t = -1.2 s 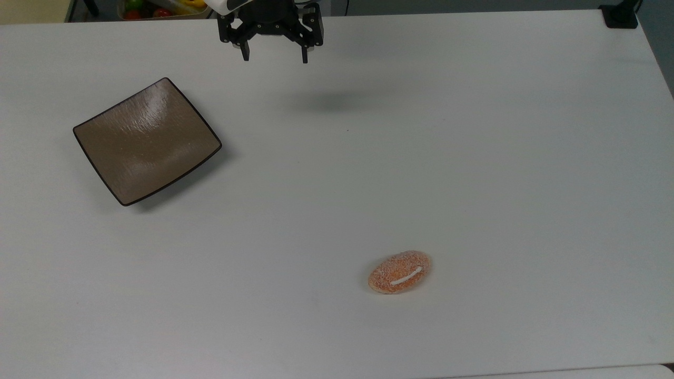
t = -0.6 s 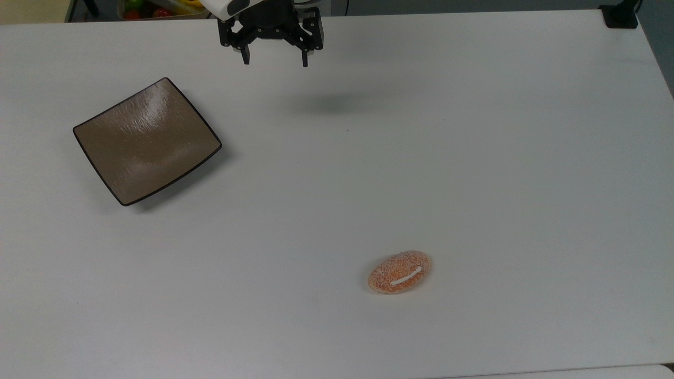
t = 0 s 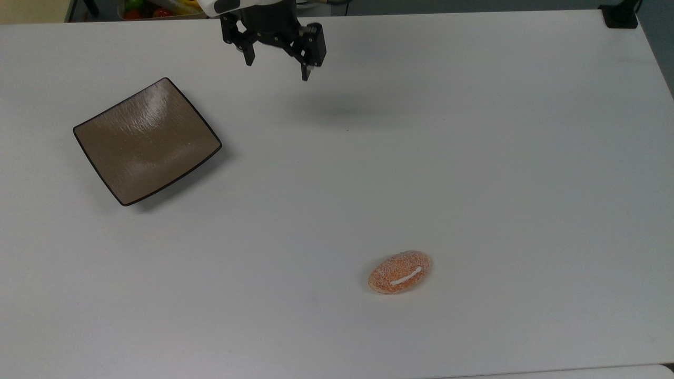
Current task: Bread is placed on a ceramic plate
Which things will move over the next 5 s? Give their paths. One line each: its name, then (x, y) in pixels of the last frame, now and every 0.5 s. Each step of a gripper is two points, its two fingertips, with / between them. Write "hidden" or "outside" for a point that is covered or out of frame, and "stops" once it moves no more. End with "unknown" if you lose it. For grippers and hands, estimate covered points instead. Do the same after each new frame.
sesame bread roll: (400, 273) (400, 273) (400, 273) (400, 273) (400, 273) (399, 272) (397, 272) (393, 268) (342, 235) (268, 182) (202, 146)
gripper: (253, 63)/(304, 77) (293, 92)/(331, 121) (354, 151)/(385, 185) (378, 208)/(412, 239) (379, 238)/(413, 268) (379, 251)/(415, 279) (389, 266)/(404, 278) (390, 265)/(403, 274) (335, 229)/(348, 238) (262, 170)/(276, 180) (182, 133)/(195, 143)

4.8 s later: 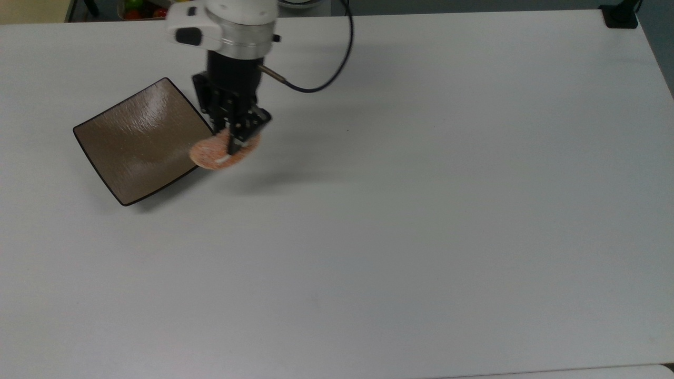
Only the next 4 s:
sesame bread roll: (224, 148) (177, 143) (171, 145) (156, 138) (151, 131) stops
gripper: (218, 141)/(231, 151) (169, 136)/(181, 146) (164, 140)/(175, 150) (148, 128)/(174, 155) (136, 113)/(169, 146) (165, 75)/(209, 99) (225, 44)/(280, 56) (274, 47)/(329, 53) (269, 50)/(324, 55)

